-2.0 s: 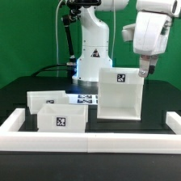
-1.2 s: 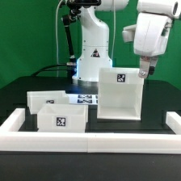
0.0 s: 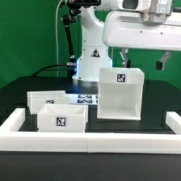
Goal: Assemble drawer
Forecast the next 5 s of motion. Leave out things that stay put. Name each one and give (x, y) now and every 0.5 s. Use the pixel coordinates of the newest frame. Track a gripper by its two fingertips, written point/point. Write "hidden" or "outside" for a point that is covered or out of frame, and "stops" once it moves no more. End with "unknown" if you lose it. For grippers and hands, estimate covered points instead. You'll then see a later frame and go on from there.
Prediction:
white drawer housing: (120, 94) (120, 94) (120, 94) (121, 94) (121, 94) (122, 94) (122, 94) (128, 99) (133, 103) (135, 104) (136, 104)
gripper: (130, 68)/(157, 69) (127, 62)/(153, 64) (126, 64)/(152, 64) (129, 72)/(154, 72) (132, 76)/(153, 76) (141, 76)/(143, 76) (142, 76)/(143, 76) (149, 79)/(151, 79) (155, 83)/(156, 83) (161, 84)/(163, 84) (161, 84)/(163, 84)

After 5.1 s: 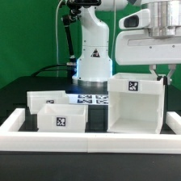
white drawer housing: (136, 104) (139, 103) (144, 102) (151, 103) (156, 106) (158, 109) (159, 110) (159, 110) (158, 110) stops
gripper: (162, 84)/(164, 84) (161, 85)/(162, 85) (160, 85)/(162, 86) (159, 86)/(160, 86) (165, 90)/(166, 91) (169, 94)/(170, 94) (168, 93)/(173, 95) (162, 88)/outside (151, 81)/(178, 80) (142, 79)/(174, 75) (137, 73)/(171, 67)

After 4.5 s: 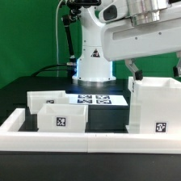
gripper: (142, 79)/(174, 75) (137, 73)/(171, 67) (122, 76)/(155, 69) (83, 81)/(113, 75) (79, 85)/(109, 79) (65, 97)/(94, 95) (65, 100)/(93, 98) (65, 116)/(93, 114) (70, 122)/(97, 121) (82, 122)/(85, 122) (83, 122)/(84, 122)

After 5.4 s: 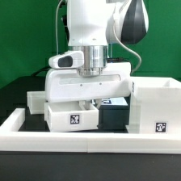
white drawer with knob: (72, 116) (76, 117) (80, 119) (88, 120) (98, 121) (107, 121) (105, 122) (103, 123) (104, 123) (114, 124) (114, 124)
gripper: (89, 117)/(90, 117) (89, 117)/(91, 117) (87, 119)/(88, 118) (88, 119)/(88, 118) (94, 119)/(94, 118) (99, 119)/(99, 119) (99, 120)/(99, 119) (98, 121)/(98, 120) (97, 121)/(97, 121) (103, 121)/(103, 121) (103, 122)/(103, 122)

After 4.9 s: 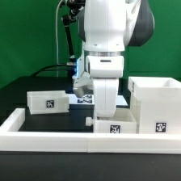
white drawer housing: (157, 109) (158, 109) (159, 109) (160, 109) stops
white drawer with knob: (114, 124) (117, 124) (121, 124) (125, 124) (127, 125) stops
gripper: (103, 122)/(103, 122) (104, 122)/(104, 122) (108, 122)/(108, 122) (111, 122)/(111, 122) (116, 122)/(116, 122) (115, 124)/(114, 120) (115, 124)/(113, 115) (111, 109)/(109, 101) (98, 120)/(94, 109) (87, 125)/(84, 114) (93, 130)/(89, 119)

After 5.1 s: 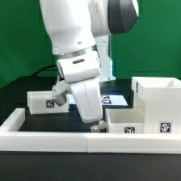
white drawer with knob: (127, 126) (127, 126) (130, 126) (138, 126) (145, 125) (146, 125) (155, 125) stops
gripper: (95, 131)/(91, 119) (92, 132)/(88, 121) (106, 131)/(101, 122) (116, 131)/(111, 122) (121, 128)/(114, 119) (123, 129)/(116, 119) (133, 129)/(126, 120) (106, 129)/(100, 119) (78, 111)/(79, 105) (69, 102)/(72, 96) (65, 103)/(75, 96)

